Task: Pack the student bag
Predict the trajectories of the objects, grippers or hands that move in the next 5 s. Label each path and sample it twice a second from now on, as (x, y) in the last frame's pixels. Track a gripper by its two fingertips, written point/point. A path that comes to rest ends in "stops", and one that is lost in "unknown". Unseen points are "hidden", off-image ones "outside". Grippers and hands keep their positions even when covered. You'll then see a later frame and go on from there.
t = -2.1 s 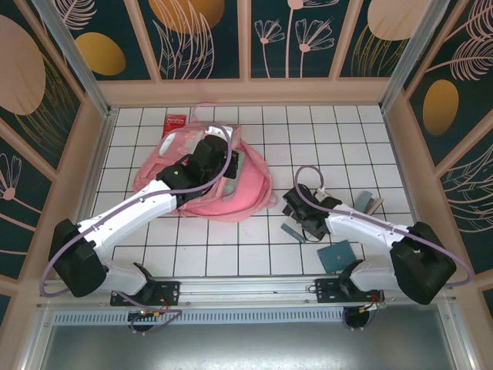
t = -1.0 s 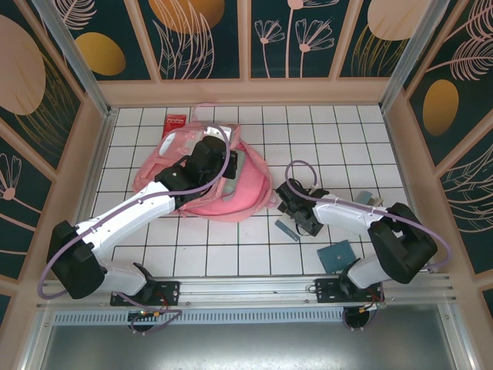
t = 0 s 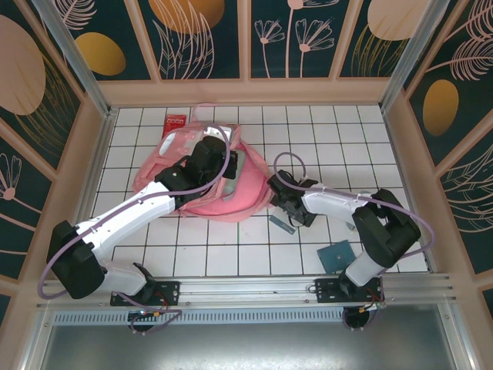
gray calculator: (289, 215) (289, 215) (290, 217) (283, 203) (248, 186) (230, 179) (224, 178) (218, 177) stops
robot's left gripper: (230, 152)/(231, 152) (230, 152)/(231, 152) (230, 152)/(230, 152) (221, 146)/(222, 146) (216, 143)/(217, 143) (209, 134)/(210, 134) (210, 134)/(211, 134) (216, 137)/(217, 137) stops
robot's right gripper: (282, 202)/(305, 215) (280, 204)/(304, 214) (283, 206)/(304, 215) (277, 189)/(298, 198) (239, 172)/(260, 178) (213, 161)/(235, 168) (208, 162)/(232, 169) (211, 168)/(225, 174) (219, 170)/(232, 176) (223, 174)/(236, 179) (207, 169)/(218, 174)

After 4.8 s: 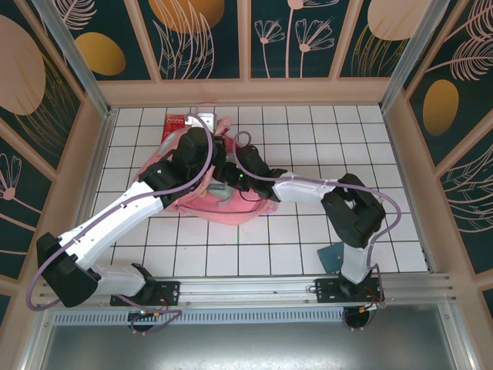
blue and beige stapler: hidden (363, 210) (363, 210) (363, 210) (363, 210) (363, 210) (358, 208) (348, 202) (334, 192) (330, 191) (325, 190)
robot's left gripper: (217, 137)/(217, 137) (217, 137)/(218, 137) (217, 137)/(218, 137) (215, 137)/(216, 137) (218, 140)/(219, 140) (225, 147)/(225, 147) stops
robot's right gripper: (216, 173)/(228, 178) (199, 164)/(210, 169) (190, 160)/(202, 166) (205, 165)/(218, 170) (243, 176)/(258, 181) (330, 181)/(341, 191) (365, 194)/(378, 214) (333, 185)/(348, 202) (342, 187)/(354, 199) (347, 192)/(350, 195) (335, 186)/(336, 188)

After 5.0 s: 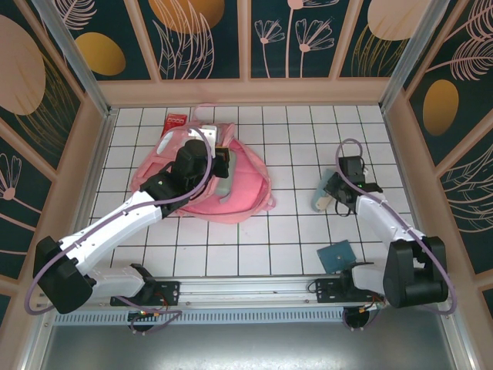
blue and beige stapler: (325, 190) (262, 173) (240, 183) (237, 181) (234, 180) stops
teal wallet: (337, 257) (337, 257) (337, 257) (337, 257) (337, 257) (337, 257) (337, 257) (337, 257) (335, 255) (319, 241) (298, 222)
robot's right gripper: (335, 187)/(337, 188) (271, 166)/(273, 166) (247, 176)/(249, 177) (234, 171)/(243, 174) (242, 163)/(263, 171) (286, 179)/(310, 194) (323, 206)/(343, 228) (332, 223)/(348, 248) (327, 231)/(343, 255) (296, 204)/(315, 224) (291, 204)/(313, 220)

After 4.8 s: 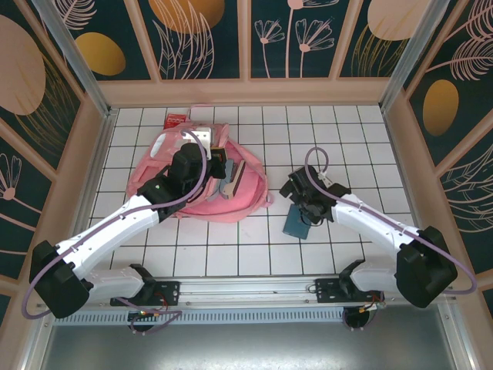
pink backpack: (200, 173) (200, 173) (200, 173) (200, 173) (200, 173) (200, 173) (201, 173) (201, 174) (205, 173) (229, 170) (263, 170)
blue and beige stapler: (231, 179) (231, 179) (231, 179) (231, 179) (231, 180) (230, 181) (231, 182) (231, 182) (235, 181) (259, 183) (290, 191)
teal wallet: (298, 222) (297, 222) (296, 221) (288, 218) (254, 199) (220, 181) (213, 177) (212, 176) (211, 175) hidden (271, 171)
pale green pencil case: (210, 173) (210, 173) (210, 173) (210, 173) (210, 173) (210, 174) (211, 175) (211, 175) (215, 175) (240, 174) (274, 176)
robot's left gripper: (221, 150)/(222, 150) (222, 150)/(223, 150) (222, 150)/(223, 150) (221, 149)/(222, 149) (215, 145)/(215, 145) (211, 144)/(212, 144) (207, 142)/(208, 142) (211, 144)/(212, 144) (219, 141)/(220, 142) (249, 129)/(250, 129) (274, 123)/(274, 124)
robot's right gripper: (289, 191)/(310, 209) (289, 214)/(313, 227) (289, 220)/(310, 229) (281, 215)/(299, 220) (247, 188)/(264, 191) (209, 175)/(225, 177) (197, 166)/(221, 172) (239, 175)/(261, 181) (257, 184)/(270, 187) (285, 184)/(287, 185) (313, 204)/(314, 205)

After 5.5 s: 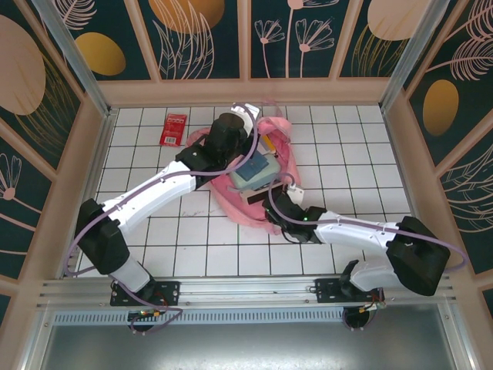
red stationery packet: (173, 129) (173, 129) (173, 129) (173, 129) (173, 129) (173, 129) (174, 129) (179, 128) (181, 127) (178, 130) (163, 127)
robot's left gripper: (251, 127)/(252, 127) (237, 142)/(251, 148) (191, 129)/(218, 129) (153, 133)/(172, 125) (148, 133)/(159, 127) (151, 138)/(161, 130) (159, 138)/(167, 131) (176, 137)/(182, 132) (174, 137)/(178, 131) (170, 135)/(170, 134) (154, 127)/(155, 126)
robot's right gripper: (273, 207)/(281, 210) (279, 181)/(301, 185) (276, 167)/(299, 169) (264, 162)/(286, 161) (261, 165)/(281, 162) (261, 163)/(282, 161) (261, 163)/(281, 161) (260, 164)/(280, 162) (260, 165)/(280, 163) (259, 165)/(278, 164) (258, 168)/(277, 166)

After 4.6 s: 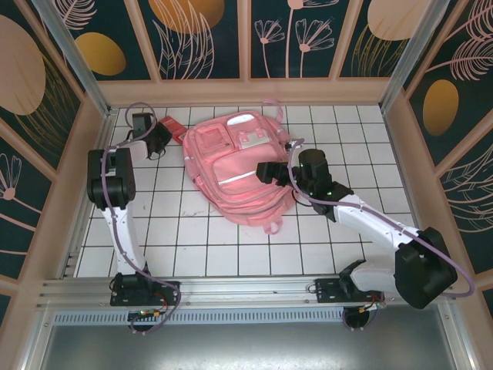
red stationery packet: (176, 131) (160, 126) (202, 143) (233, 155) (247, 155) (289, 161) (318, 171) (319, 178) (309, 183) (283, 179) hidden
robot's left gripper: (168, 135)/(168, 135) (155, 128)/(155, 127) (191, 139)/(191, 139) (221, 159)/(222, 159) (223, 160)/(225, 160) (235, 166)/(244, 169) (267, 198)/(275, 204) (270, 198)/(272, 200) (267, 177)/(268, 177) (263, 154)/(264, 154) (264, 152)/(264, 152)
robot's right gripper: (259, 165)/(278, 164) (258, 168)/(277, 166) (254, 167)/(265, 166) (239, 161)/(245, 161) (246, 157)/(246, 157) (294, 160)/(294, 161) (326, 178)/(326, 178) (323, 181)/(323, 181) (315, 187)/(315, 187) (280, 187)/(280, 187) (254, 159)/(254, 159)

